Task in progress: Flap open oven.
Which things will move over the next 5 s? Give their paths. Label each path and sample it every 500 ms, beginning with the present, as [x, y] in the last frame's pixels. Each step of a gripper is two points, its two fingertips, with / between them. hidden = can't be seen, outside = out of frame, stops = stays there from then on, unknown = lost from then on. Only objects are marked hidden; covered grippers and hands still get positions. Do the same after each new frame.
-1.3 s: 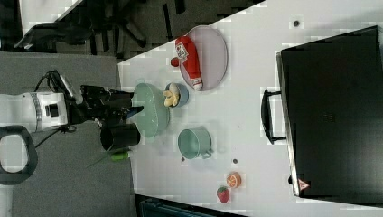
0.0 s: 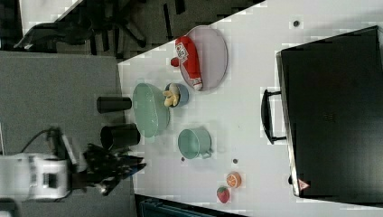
oven door with black handle: [284, 118] [284, 118] [284, 118] [284, 118] [284, 118] [282, 118] [280, 117] [276, 115] [272, 114] stops
black robot gripper: [147, 164]/[144, 158] [183, 150]/[178, 145] [226, 135]/[220, 132] [269, 121]/[264, 119] [283, 121]/[279, 119] [283, 119]/[281, 117] [278, 118]/[276, 117] [270, 120]/[268, 120] [262, 121]/[259, 123] [246, 116]/[243, 117] [226, 107]/[224, 106]

